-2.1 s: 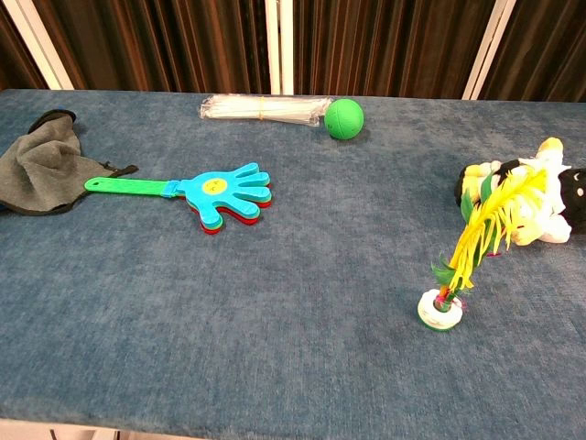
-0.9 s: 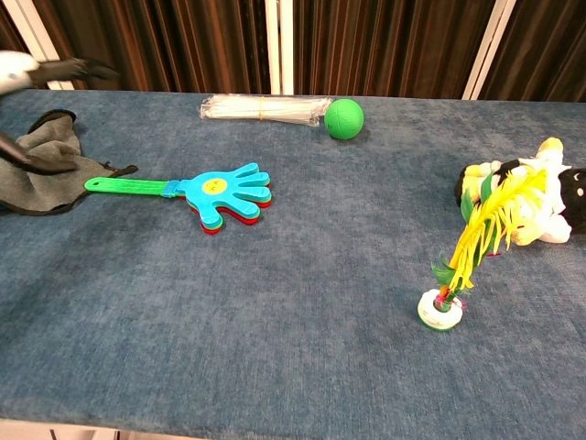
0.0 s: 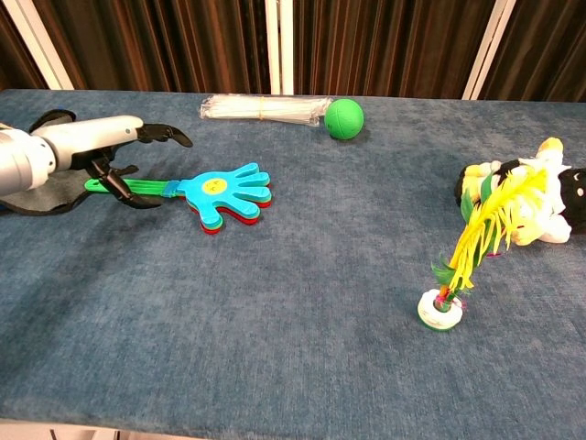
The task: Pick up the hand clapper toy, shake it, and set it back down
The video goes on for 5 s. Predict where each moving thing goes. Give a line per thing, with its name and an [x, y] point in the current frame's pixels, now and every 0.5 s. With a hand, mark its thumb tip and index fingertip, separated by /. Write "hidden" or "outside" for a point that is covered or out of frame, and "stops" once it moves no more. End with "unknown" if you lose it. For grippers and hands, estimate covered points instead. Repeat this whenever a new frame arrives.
hand clapper toy: [199, 192] [199, 192] [199, 192] [200, 186] [201, 170] [202, 160] [198, 134] [189, 105] [183, 87] [133, 29] [103, 0]
robot hand: [160, 203]/[191, 145] [171, 206]/[196, 168] [175, 200]/[190, 178] [178, 190]/[186, 174] [178, 172]/[185, 156] [179, 173]/[186, 148] [179, 169]/[183, 144] [181, 155]/[168, 140] [170, 135]/[167, 115] [142, 56]/[136, 61] [132, 16]/[113, 33]

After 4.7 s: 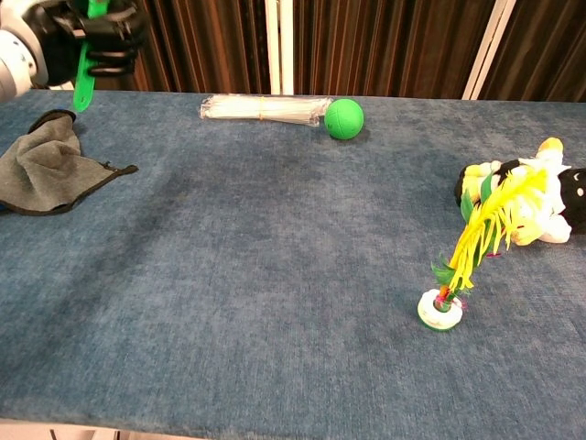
hand clapper toy: [103, 0] [103, 0] [163, 79] hidden hidden hidden [180, 81] [113, 0] [165, 103] [215, 146] [244, 118]
robot hand: [131, 11]/[114, 32] [133, 19]/[112, 34] [135, 92]/[140, 86] [109, 22]/[92, 20] [118, 2]/[96, 11] [146, 75]/[142, 75] [163, 99]/[164, 96] [150, 7]/[126, 22] [149, 106]/[149, 106] [170, 166]/[186, 150] [210, 153]/[222, 122]

